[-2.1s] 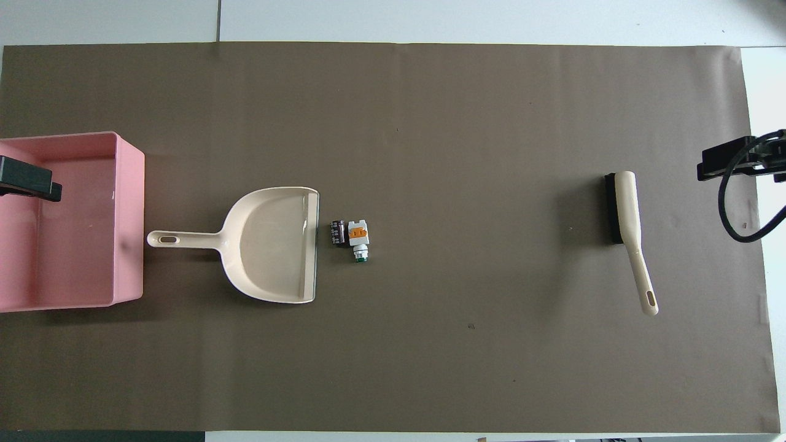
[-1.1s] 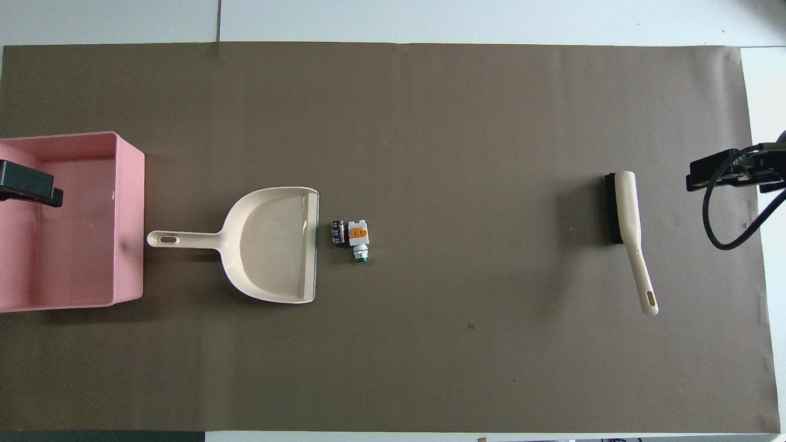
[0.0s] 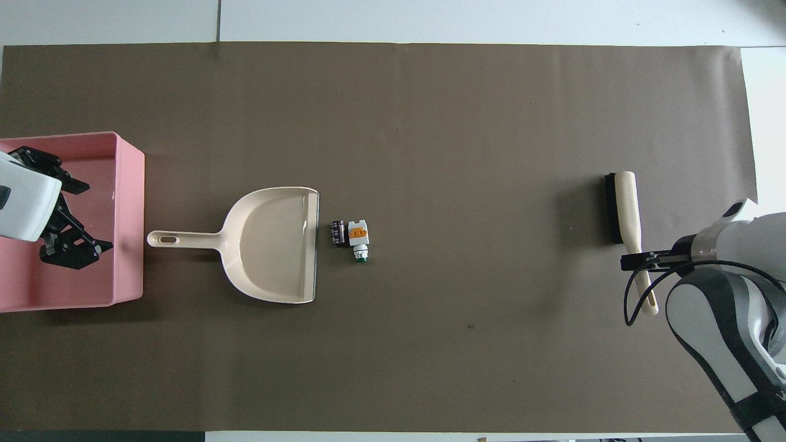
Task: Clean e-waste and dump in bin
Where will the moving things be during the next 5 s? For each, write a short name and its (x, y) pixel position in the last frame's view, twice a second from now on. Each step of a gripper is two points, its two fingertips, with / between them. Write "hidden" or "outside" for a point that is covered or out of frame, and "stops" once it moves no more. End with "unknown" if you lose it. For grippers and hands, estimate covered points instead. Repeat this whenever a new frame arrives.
beige hand brush: (629, 231) (629, 231) (626, 231) (620, 222) (560, 206) (480, 211) (427, 232) (387, 259) (336, 274) (305, 277) (328, 267)
black cylindrical capacitor: (339, 232) (339, 232) (339, 232) (339, 232) (339, 232) (339, 232) (339, 232) (338, 232) hidden (259, 228) (259, 227)
white push-button switch: (359, 239) (359, 239) (359, 239) (359, 239) (359, 239) (359, 239) (359, 239) (357, 240) (311, 251) (276, 256) (272, 251)
robot's left gripper: (97, 242)/(74, 188) (160, 254)/(154, 204) (187, 256)/(182, 211) (204, 259)/(199, 218) (207, 253)/(204, 226) (204, 246)/(202, 230) (192, 242)/(192, 226) (208, 238)/(208, 222) stops
robot's right gripper: (671, 261)/(625, 262) (662, 268)/(620, 271) (648, 270)/(626, 272) (642, 266)/(630, 266) (573, 245)/(560, 245) (483, 247)/(469, 246) (430, 272)/(416, 273) (400, 295)/(388, 297) (347, 312)/(334, 315) (316, 315)/(303, 317) (321, 310)/(307, 313)

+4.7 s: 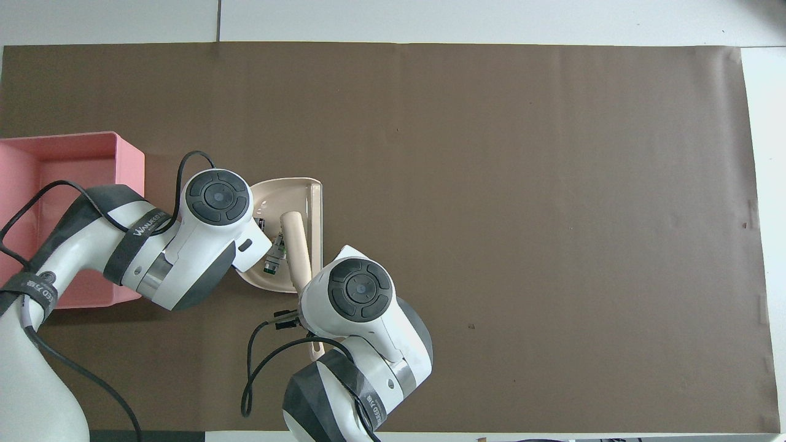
beige dustpan: (263, 235) (258, 231) (224, 223) (136, 207) (35, 204) (1, 223) (17, 220) (23, 220) (16, 221) (25, 217) (96, 218)
beige hand brush: (302, 276) (349, 259) (464, 216) (588, 194) (641, 205) (642, 219) (642, 223) stops
black cylindrical capacitor: (259, 228) (258, 226) (225, 219) (128, 204) (22, 201) hidden (108, 216) (102, 219) (96, 213) (99, 202) hidden
white push-button switch: (275, 253) (269, 249) (237, 242) (152, 228) (50, 228) (3, 238) (27, 236) (55, 234) (89, 240) (107, 246) hidden
robot's left gripper: (210, 240)/(211, 224) (210, 237)/(210, 221) (174, 229)/(175, 213) (77, 217)/(77, 199) outside outside outside outside outside outside outside
robot's right gripper: (316, 314)/(303, 317) (346, 304)/(331, 307) (467, 260)/(452, 261) (620, 232)/(605, 232) (659, 247)/(645, 247) (656, 258)/(643, 259) (660, 263)/(648, 264) (660, 264)/(648, 265) (660, 265)/(646, 266) (681, 259)/(636, 262) (687, 220)/(636, 225)

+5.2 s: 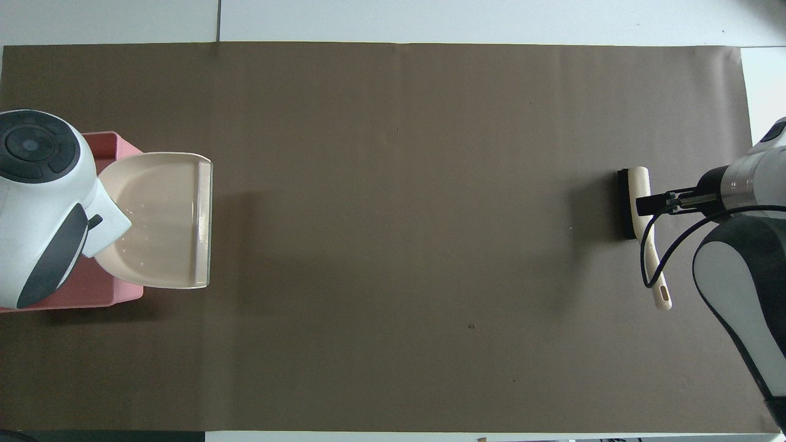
beige dustpan: (142, 220) (226, 233) (252, 236) (267, 238) stops
robot's left gripper: (61, 223)/(63, 204) (159, 232)/(161, 215) (193, 236)/(195, 220) (209, 237)/(211, 221) (201, 248)/(202, 213) (159, 265)/(119, 235) (103, 225)/(47, 215) (53, 198)/outside (24, 205)/outside (26, 206)/outside (29, 208)/outside
robot's right gripper: (698, 197)/(643, 204) outside/(718, 183) outside/(730, 182) outside/(736, 186) outside/(729, 188) outside/(727, 189) outside/(725, 187) (784, 195)/(710, 188) (782, 194)/(709, 186) outside/(716, 189) outside/(715, 189)

